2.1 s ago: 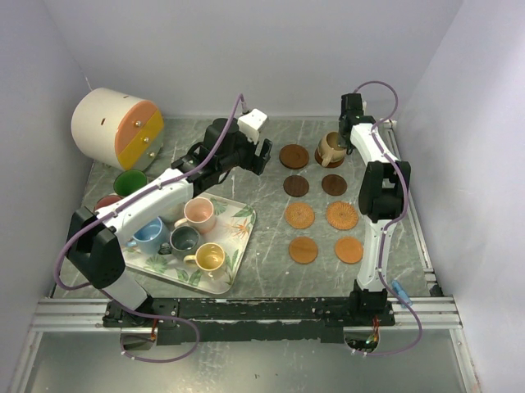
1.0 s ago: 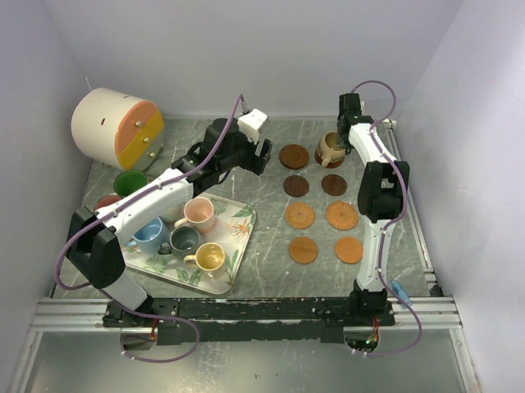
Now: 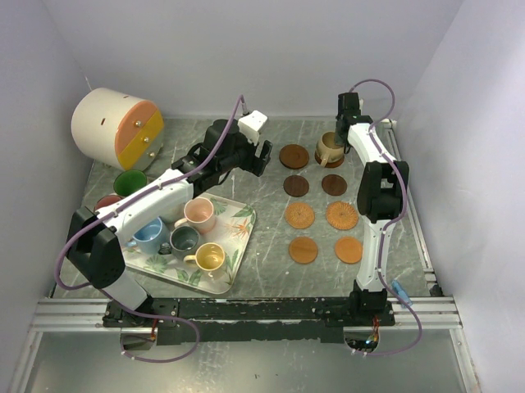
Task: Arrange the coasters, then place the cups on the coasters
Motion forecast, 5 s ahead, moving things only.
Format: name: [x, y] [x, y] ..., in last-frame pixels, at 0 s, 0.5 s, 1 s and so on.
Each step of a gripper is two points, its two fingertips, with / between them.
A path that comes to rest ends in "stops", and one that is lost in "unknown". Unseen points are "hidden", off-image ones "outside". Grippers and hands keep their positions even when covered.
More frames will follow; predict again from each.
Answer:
pink mug: [199, 214] [199, 214] [199, 214] [199, 214] [199, 214] [199, 214] [202, 208] [208, 196] [230, 173] [262, 161] [268, 156]
robot's left gripper: [248, 144]/[269, 158] [248, 144]/[269, 158] [248, 144]/[269, 159] [247, 144]/[269, 158] [207, 142]/[227, 158] [186, 170]/[200, 189] [192, 197]/[197, 206] [199, 201]/[199, 201] [227, 160]/[227, 160] [255, 152]/[255, 152] [257, 149]/[257, 149]
robot's right gripper: [343, 145]/[347, 145] [343, 145]/[347, 145] [342, 147]/[346, 147] [341, 139]/[351, 141] [337, 124]/[366, 123] [314, 159]/[338, 148] [311, 161]/[332, 149] [310, 162]/[332, 150] [287, 153]/[309, 142] [273, 148]/[293, 141] [276, 148]/[287, 144]

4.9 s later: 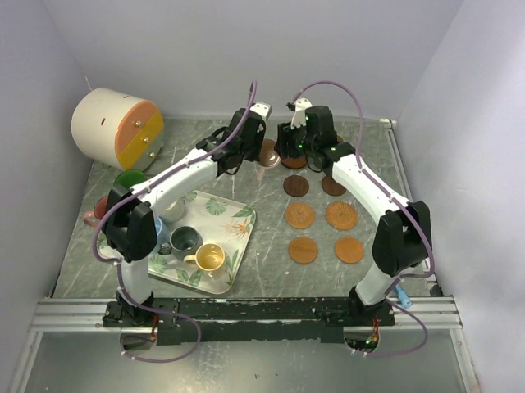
pink mug: [267, 156] [272, 156] [285, 151] [300, 140] [295, 142] [295, 146] stops
robot's left gripper: [257, 148]/[257, 148] [262, 149]/[263, 149] [260, 139]/[274, 145] [243, 141]/[262, 150] [239, 140]/[259, 152] [238, 138]/[258, 151] [238, 139]/[258, 152] [238, 139]/[258, 152] [238, 140]/[258, 153] [226, 141]/[244, 158] [177, 159]/[194, 176]
robot's right gripper: [276, 148]/[289, 144] [283, 149]/[285, 149] [302, 149]/[304, 148] [313, 136]/[315, 135] [309, 137]/[310, 137] [308, 142]/[310, 142] [308, 144]/[310, 144] [307, 143]/[310, 143] [306, 141]/[310, 140] [310, 127]/[320, 125] [301, 142]/[313, 137]

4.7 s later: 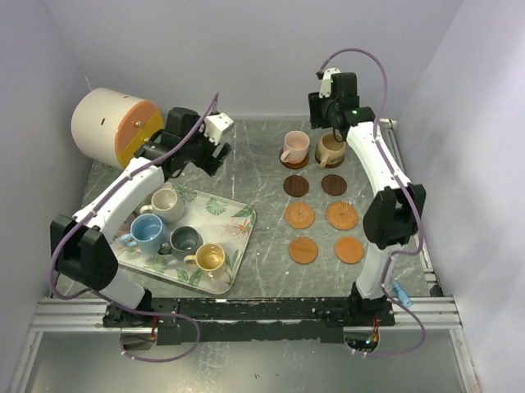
off-white mug: [166, 205] [166, 205] [166, 205] [166, 205] [170, 205] [188, 199] [221, 180] [255, 159] [267, 152] [273, 154] [283, 160]
robot's left gripper: [204, 146]/[222, 163] [167, 166]/[180, 185] [166, 181]/[171, 195] [165, 190]/[167, 196] [167, 191]/[167, 192] [183, 185]/[183, 186] [216, 163]/[216, 163] [247, 144]/[247, 144] [255, 146]/[255, 146] [259, 145]/[259, 146] [272, 140]/[272, 140]
robot's right gripper: [311, 121]/[325, 118] [295, 163]/[304, 156] [293, 165]/[302, 157] [293, 166]/[302, 158] [293, 166]/[302, 158] [293, 166]/[303, 158] [286, 157]/[297, 150] [273, 144]/[285, 139] [273, 145]/[284, 141] [279, 147]/[282, 147] [291, 154]/[292, 153]

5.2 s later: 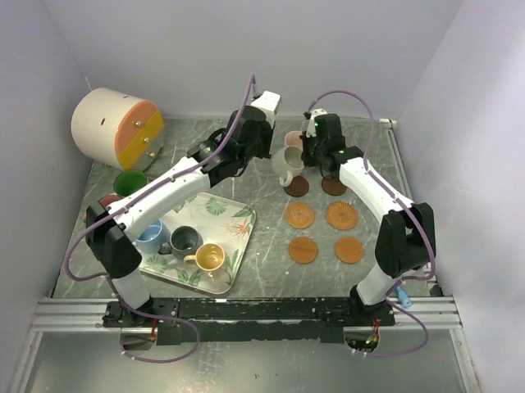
off-white mug: [288, 164] [328, 176] [335, 178] stops
robot's left gripper: [270, 139]/[271, 139] [251, 139]/[268, 153] [245, 138]/[267, 158] [242, 138]/[264, 159] [242, 140]/[263, 161] [241, 141]/[263, 162] [241, 141]/[263, 162] [242, 141]/[263, 163] [242, 142]/[263, 163] [242, 141]/[263, 163] [239, 143]/[259, 166]
robot's right gripper: [303, 156]/[305, 156] [346, 170]/[348, 170] [351, 173]/[353, 173] [351, 170]/[353, 170] [351, 174]/[353, 174] [352, 174]/[354, 174] [352, 173]/[354, 173] [352, 172]/[354, 172] [351, 173]/[354, 172] [350, 172]/[354, 172] [347, 171]/[356, 170]

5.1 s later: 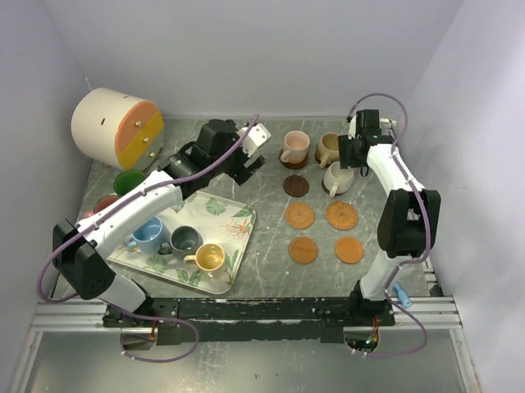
dark gray mug: [184, 242] [184, 242] [184, 242] [184, 242] [184, 242] [185, 240] [192, 221] [220, 186] [253, 166] [271, 161] [277, 161]
robot's left gripper: [231, 143]/[250, 166] [163, 144]/[186, 161] [162, 180]/[176, 201] [189, 208]/[194, 230] [183, 214]/[187, 230] [182, 223]/[184, 229] [187, 213]/[188, 214] [211, 174]/[211, 175] [251, 157]/[251, 157] [260, 150]/[261, 150] [264, 153]/[265, 153]
robot's right gripper: [344, 166]/[360, 165] [329, 158]/[349, 153] [319, 166]/[337, 156] [317, 171]/[334, 160] [317, 170]/[333, 160] [317, 170]/[333, 160] [316, 170]/[332, 160] [303, 160]/[320, 151] [286, 151]/[303, 143] [280, 156]/[296, 149] [282, 156]/[293, 152]

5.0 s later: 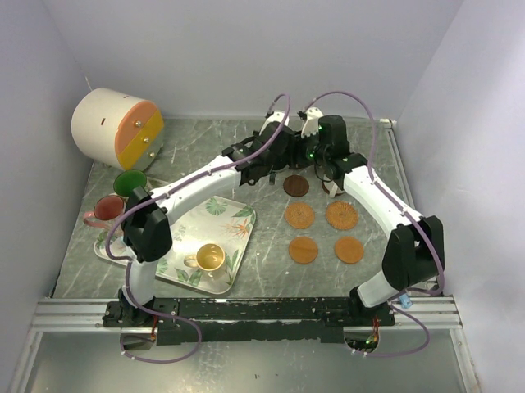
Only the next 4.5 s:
dark gray mug: [277, 161] [283, 164] [292, 169] [298, 172] [298, 172] [299, 174] stops
robot's left gripper: [265, 153]/[265, 154] [275, 154]/[276, 155] [279, 144]/[287, 148] [256, 148]/[271, 158] [250, 144]/[269, 156] stops
robot's right gripper: [284, 156]/[293, 153] [294, 157]/[296, 157] [306, 162]/[309, 162] [310, 166]/[312, 166] [309, 167]/[312, 167] [311, 169]/[313, 169] [312, 171]/[314, 171] stops

